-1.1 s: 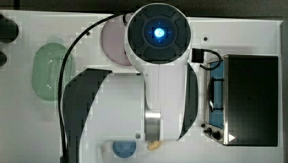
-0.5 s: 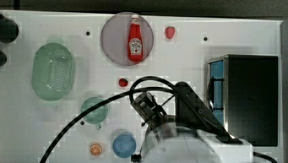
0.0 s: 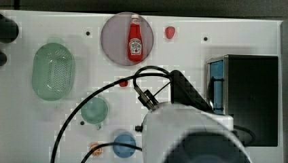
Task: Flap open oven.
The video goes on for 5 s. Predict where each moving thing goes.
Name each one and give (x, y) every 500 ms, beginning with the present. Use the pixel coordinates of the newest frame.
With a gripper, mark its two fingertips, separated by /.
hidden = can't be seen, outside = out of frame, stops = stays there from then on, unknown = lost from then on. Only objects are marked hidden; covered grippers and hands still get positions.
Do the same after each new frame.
blue oven door with black handle: (216, 94) (216, 94) (216, 94) (216, 94) (216, 94) (216, 94) (216, 94) (213, 94) (209, 94) (203, 93) (197, 93)
gripper: (164, 118)/(156, 108) (168, 120)/(160, 114) (198, 111)/(188, 107) (223, 107)/(214, 104) (226, 100)/(218, 98) (225, 102)/(217, 100) (224, 99)/(217, 98) (225, 99)/(217, 99) (211, 95)/(204, 95) (195, 92)/(188, 92) (176, 96)/(171, 97)

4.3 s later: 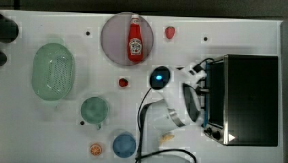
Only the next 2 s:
blue oven door with black handle: (206, 94) (199, 93) (193, 93) (191, 92) (191, 92)
gripper: (203, 93)/(196, 93) (182, 93)/(176, 93) (175, 97)/(170, 97) (175, 94)/(170, 94) (157, 85)/(152, 81)

